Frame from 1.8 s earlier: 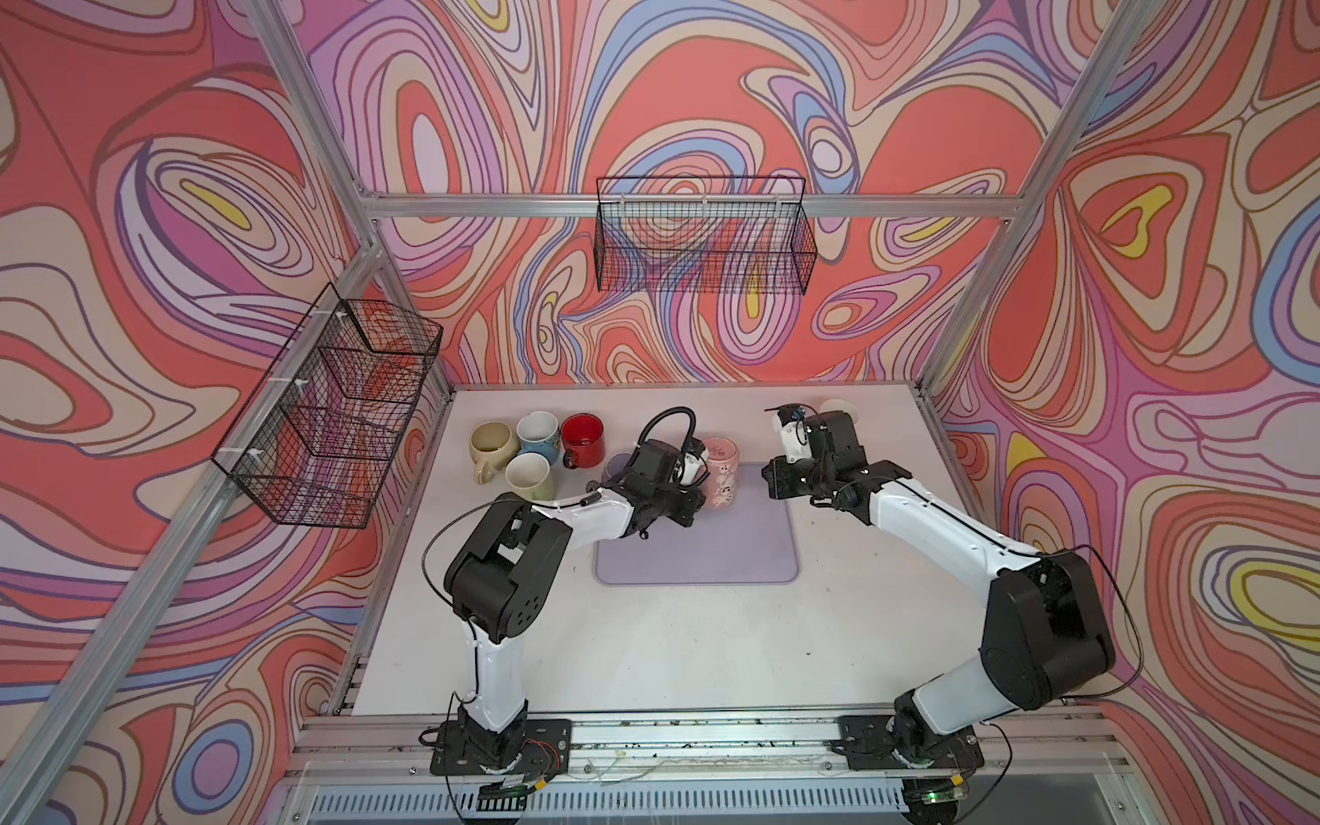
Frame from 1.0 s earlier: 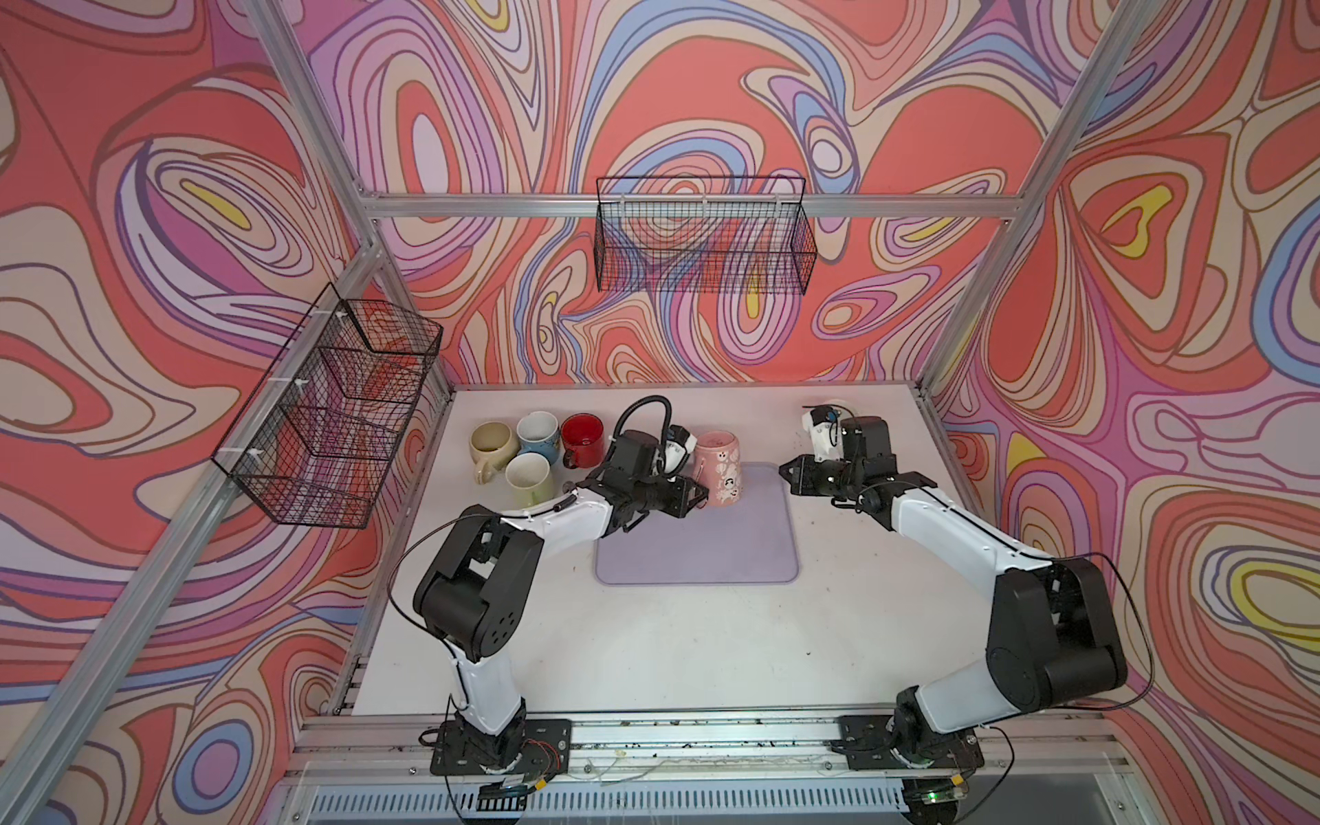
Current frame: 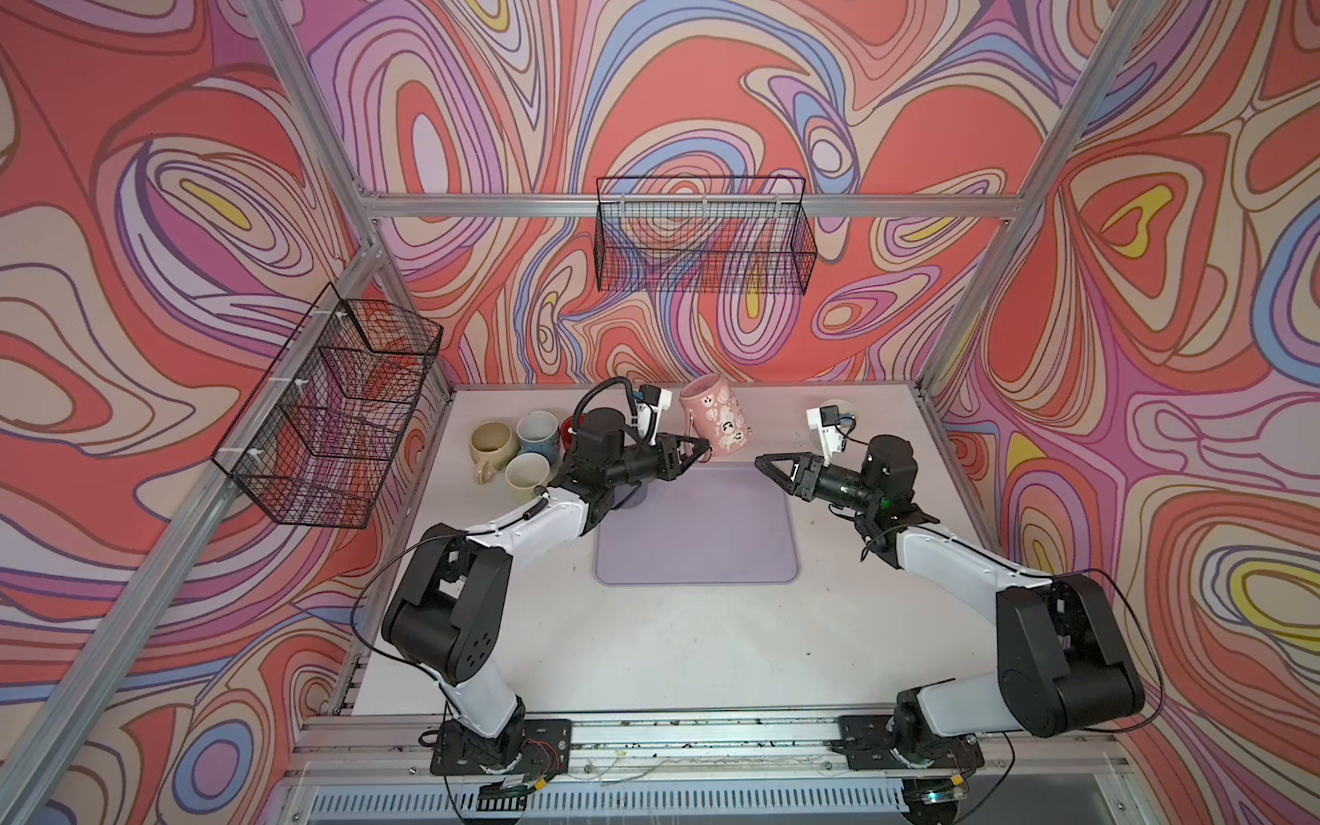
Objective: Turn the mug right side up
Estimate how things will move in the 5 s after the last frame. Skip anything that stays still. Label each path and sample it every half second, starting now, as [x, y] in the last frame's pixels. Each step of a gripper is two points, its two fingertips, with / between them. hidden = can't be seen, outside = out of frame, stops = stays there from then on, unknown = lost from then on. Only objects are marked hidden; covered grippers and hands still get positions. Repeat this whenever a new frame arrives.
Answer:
pink patterned mug: [714, 415] [714, 412] [712, 410] [705, 411] [688, 407] [695, 376] [697, 367] [688, 353] [679, 341] [679, 346] [682, 356]
robot's left gripper: [703, 443]/[708, 444] [710, 442]/[715, 443] [710, 439]/[715, 440] [713, 434]/[717, 435] [716, 434]/[719, 435] [729, 404]/[732, 405] [731, 399]/[733, 400] [729, 382]/[730, 383] [723, 377]/[724, 378] [720, 378]/[721, 379] [716, 386]/[717, 387]
robot's right gripper: [757, 460]/[762, 459] [741, 446]/[745, 444] [741, 452]/[745, 450] [732, 447]/[735, 447] [732, 453]/[732, 453] [712, 453]/[709, 456] [715, 414]/[711, 417] [714, 384]/[709, 387] [714, 373]/[710, 376] [711, 373]/[708, 376] [716, 359]/[715, 360]

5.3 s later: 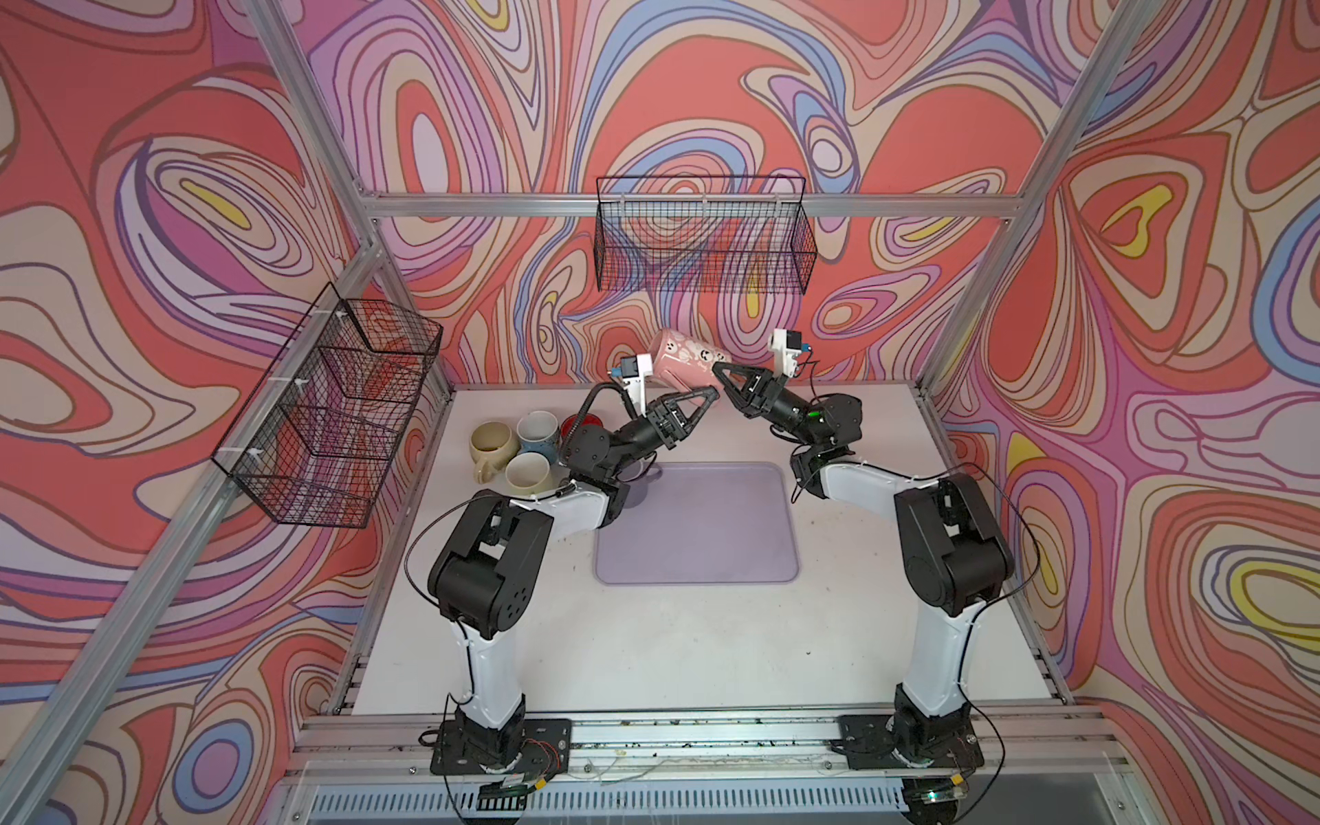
pink patterned mug: [685, 363] [689, 372] [689, 383] [689, 399] [703, 406] [732, 406] [792, 446] [837, 451] [870, 443] [887, 438] [886, 437]
robot's left gripper: [714, 392]/[715, 393] [714, 398]/[715, 399] [705, 400]/[710, 403] [671, 447]/[686, 442] [654, 441]/[674, 439] [624, 425]/[652, 429] [593, 446]/[624, 455] [597, 467]/[627, 478] stops
robot's right gripper: [713, 365]/[712, 367] [707, 380]/[706, 381] [705, 384]/[704, 385] [700, 399]/[700, 400] [713, 404]/[713, 405] [730, 406]/[732, 406] [782, 442]/[784, 442] [833, 452]/[834, 451] [859, 446]/[861, 446] [878, 432]/[880, 432] [873, 430]/[877, 431]

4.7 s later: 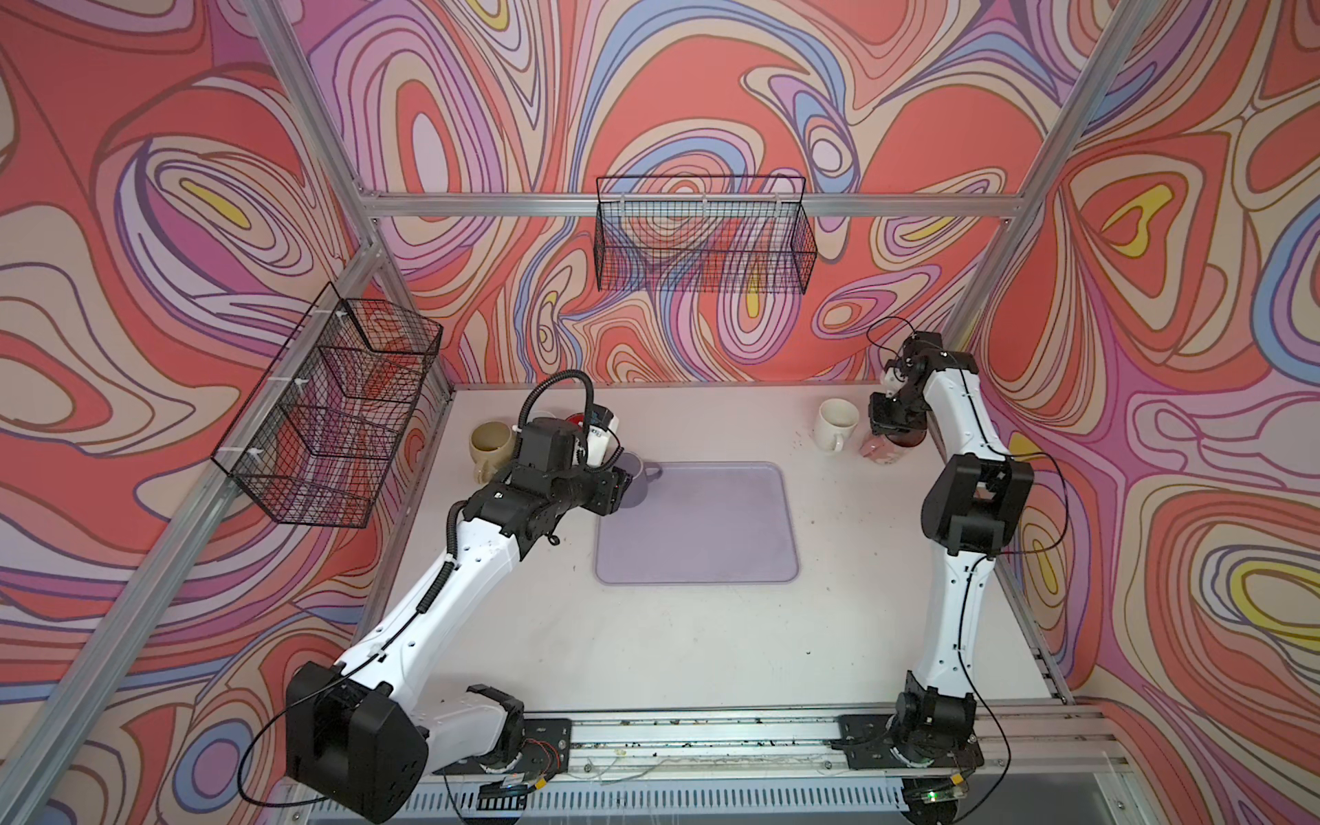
robot's left gripper: [602, 467]/[631, 478] [602, 467]/[631, 478] [603, 467]/[631, 479] [602, 476]/[621, 480] [605, 501]/[610, 500] [605, 495]/[608, 494] [611, 482]/[614, 482] [617, 479]/[622, 478] [608, 495]/[630, 494] [635, 501]/[658, 504] [637, 502]/[654, 505]
robot's right gripper: [876, 432]/[877, 432] [871, 425]/[878, 426] [873, 418]/[882, 419] [810, 379]/[818, 378] [684, 446]/[689, 445] [648, 461]/[651, 460] [659, 483]/[661, 483] [647, 504]/[649, 504] [692, 484]/[695, 484] [724, 469]/[727, 469] [732, 475]/[736, 475]

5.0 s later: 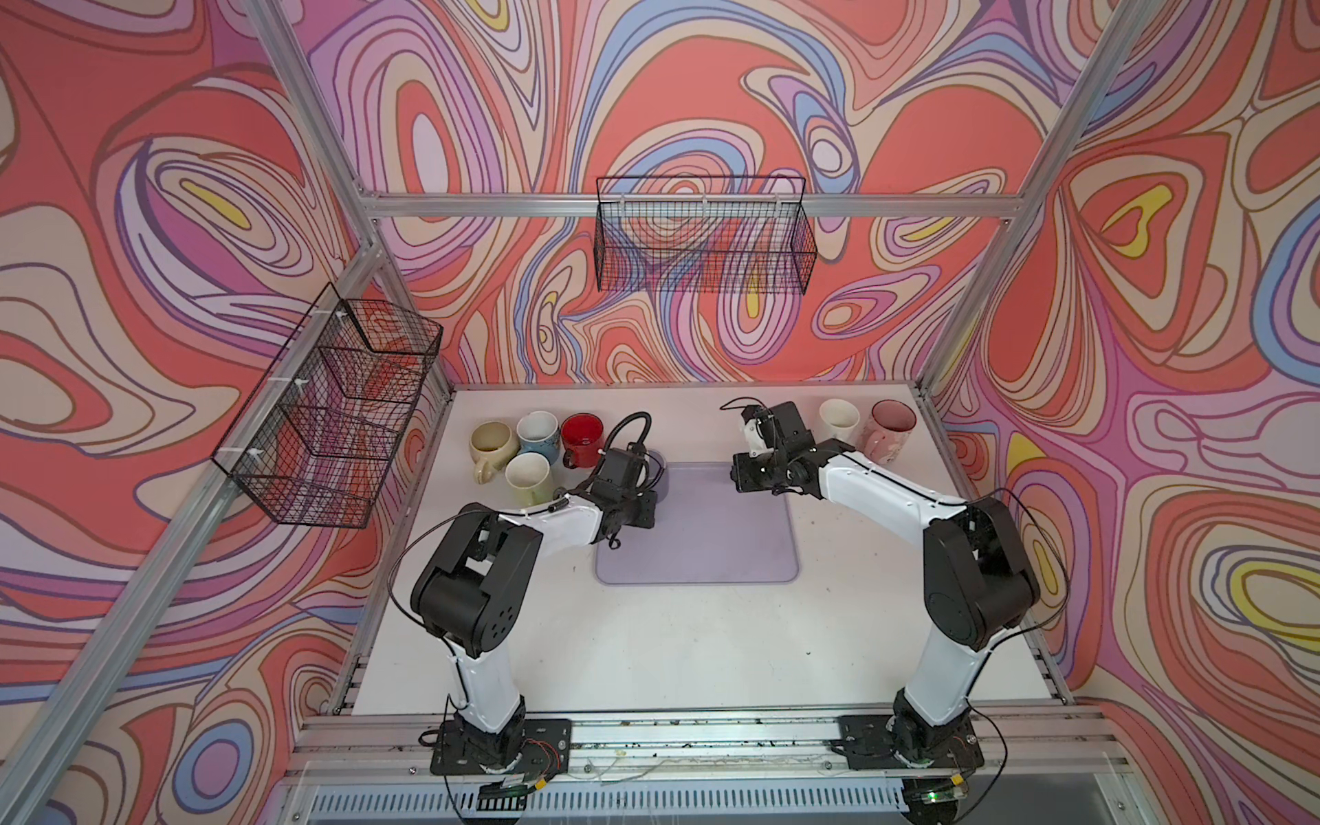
purple mug: [648, 476] [646, 476] [659, 462] [684, 436] [699, 428] [704, 428] [707, 429] [776, 449] [842, 473] [855, 481] [852, 482]
robot's left gripper: [637, 502]/[654, 505] [641, 503]/[646, 504] [650, 490]/[656, 491] [676, 464]/[680, 465] [693, 460]/[696, 461] [705, 457]/[708, 458] [698, 453]/[705, 454] [591, 431]/[627, 432] [512, 475]/[554, 466] [508, 491]/[549, 482] [501, 491]/[542, 482]
robot's right gripper: [732, 475]/[736, 475] [734, 479]/[737, 479] [755, 473]/[757, 473] [751, 463]/[759, 464] [739, 441]/[740, 438] [714, 439]/[712, 435] [703, 427]/[703, 426] [746, 433]/[747, 433] [833, 486]/[835, 486] [834, 483]/[836, 483] [828, 477]/[839, 477]

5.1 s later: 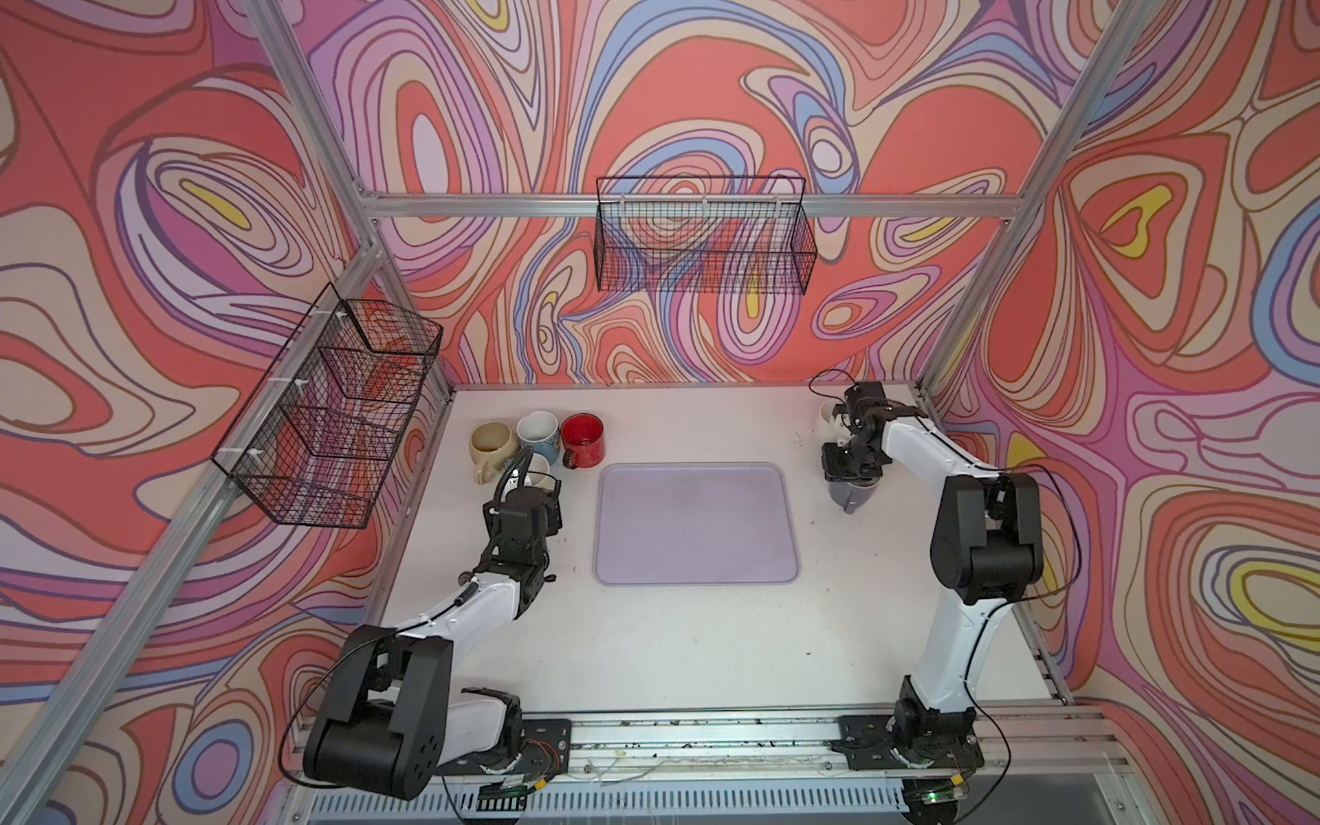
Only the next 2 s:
robot's right gripper: [828, 476]/[841, 477] [843, 451]/[875, 453] [864, 482]/[895, 489] [859, 476]/[889, 483] [854, 475]/[884, 480]

